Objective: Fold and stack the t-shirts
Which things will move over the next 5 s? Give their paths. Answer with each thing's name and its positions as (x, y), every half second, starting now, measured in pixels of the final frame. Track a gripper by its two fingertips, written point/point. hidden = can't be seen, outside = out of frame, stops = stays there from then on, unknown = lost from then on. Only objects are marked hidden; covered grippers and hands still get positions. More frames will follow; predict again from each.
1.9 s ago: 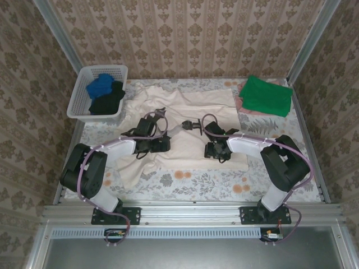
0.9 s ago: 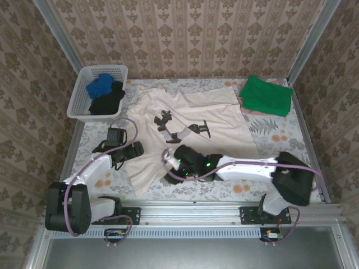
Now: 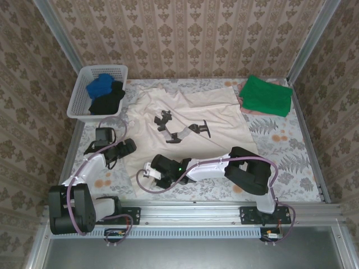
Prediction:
robot's left gripper: (116, 154)/(132, 147) (116, 148)/(132, 142) (131, 161)/(147, 158) (139, 188)/(152, 186) (138, 193)/(145, 192) (141, 185)/(141, 185) (132, 173)/(133, 173) (126, 169)/(126, 169) (126, 169)/(126, 169) (126, 168)/(126, 168) (127, 165)/(127, 165)
robot's right gripper: (157, 178)/(157, 178) (156, 162)/(157, 160) (203, 141)/(216, 139) (239, 160)/(253, 166) (242, 163)/(254, 169) (245, 163)/(253, 167) (246, 163)/(258, 169) (250, 166)/(261, 172) (252, 168)/(261, 174) (255, 170)/(258, 172) (257, 161)/(257, 162)

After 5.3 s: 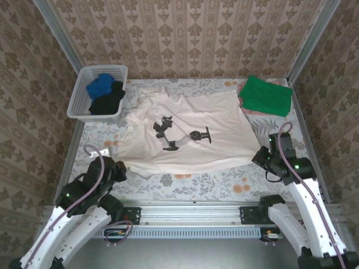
robot's left gripper: (122, 165)/(122, 165) (114, 164)/(114, 164) (123, 149)/(124, 149) (123, 141)/(123, 141) (124, 138)/(127, 138) (114, 148)/(126, 144) (122, 160)/(126, 158) (117, 160)/(117, 159) (112, 162)/(119, 157) (109, 154)/(118, 148) (110, 154)/(119, 149)
robot's right gripper: (259, 157)/(259, 158) (258, 162)/(259, 162) (246, 146)/(247, 146) (245, 134)/(245, 135) (242, 130)/(245, 131) (223, 133)/(234, 134) (229, 147)/(239, 148) (235, 153)/(242, 156) (240, 145)/(248, 147) (242, 149)/(246, 150) (246, 147)/(246, 147)

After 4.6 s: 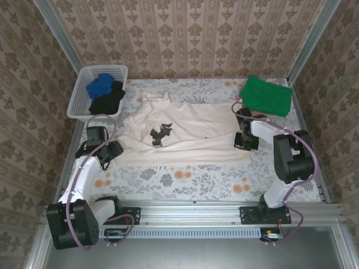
robot's left gripper: (110, 154)/(118, 149) (110, 154)/(119, 149) (112, 154)/(121, 149) (133, 142)/(143, 141) (147, 152)/(154, 153) (150, 143)/(150, 144) (147, 132)/(148, 132) (145, 150)/(145, 150) (149, 145)/(150, 145) (148, 140)/(152, 142) (121, 140)/(135, 141)
robot's right gripper: (244, 149)/(245, 149) (246, 147)/(246, 147) (249, 162)/(254, 164) (244, 145)/(253, 148) (241, 147)/(249, 148) (245, 144)/(245, 144) (249, 134)/(249, 134) (253, 147)/(254, 147) (250, 147)/(251, 147) (246, 138)/(246, 138) (233, 138)/(243, 138)

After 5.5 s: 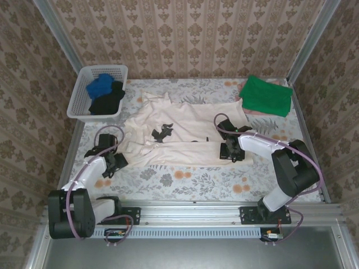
robot's left gripper: (109, 171)/(122, 164) (118, 160)/(118, 159) (110, 164)/(111, 164) (116, 149)/(127, 145) (146, 142)/(153, 142) (147, 142)/(154, 143) (146, 147)/(152, 148) (153, 137)/(153, 137) (144, 137)/(155, 141) (119, 163)/(137, 156) (118, 164)/(120, 162)
robot's right gripper: (225, 157)/(235, 158) (227, 157)/(237, 159) (230, 158)/(239, 160) (230, 154)/(239, 155) (230, 151)/(239, 153) (231, 152)/(241, 154) (231, 152)/(240, 154) (231, 153)/(240, 154) (230, 152)/(239, 154) (199, 142)/(209, 141) (205, 153)/(215, 152)

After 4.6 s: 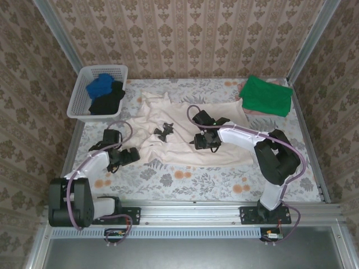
robot's left gripper: (117, 165)/(135, 158) (119, 161)/(121, 160) (114, 163)/(115, 163) (103, 162)/(117, 149) (111, 146)/(125, 134) (106, 148)/(120, 136) (106, 148)/(120, 136) (105, 148)/(119, 136) (103, 150)/(117, 138) (105, 151)/(119, 140) (122, 142)/(138, 135)
robot's right gripper: (199, 145)/(209, 144) (205, 153)/(215, 152) (211, 159)/(221, 158) (209, 150)/(219, 148) (146, 139)/(152, 135) (142, 143)/(146, 140) (144, 144)/(148, 141) (147, 142)/(148, 142) (157, 135)/(157, 135) (163, 135)/(168, 134) (181, 152)/(192, 149)

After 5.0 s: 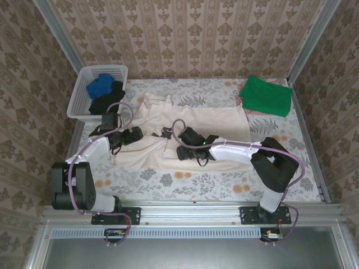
cream t-shirt with robot print: (182, 137) (182, 138) (181, 138) (181, 138) (181, 138) (181, 138) (184, 142) (186, 146) (185, 150) stops
robot's left gripper: (122, 142)/(139, 135) (114, 153)/(130, 144) (113, 128)/(131, 121) (133, 95)/(146, 92) (138, 103)/(152, 101) (142, 138)/(157, 139) (138, 157)/(154, 156) (142, 167)/(159, 164) (136, 150)/(155, 146) (134, 115)/(151, 111) (139, 108)/(152, 107)
robot's right gripper: (181, 153)/(193, 149) (202, 167)/(219, 164) (218, 126)/(235, 127) (232, 102)/(243, 103) (227, 106)/(237, 105) (198, 155)/(209, 152) (204, 164)/(215, 162) (216, 174)/(228, 174) (222, 148)/(237, 150) (243, 121)/(255, 124) (242, 116)/(252, 119)

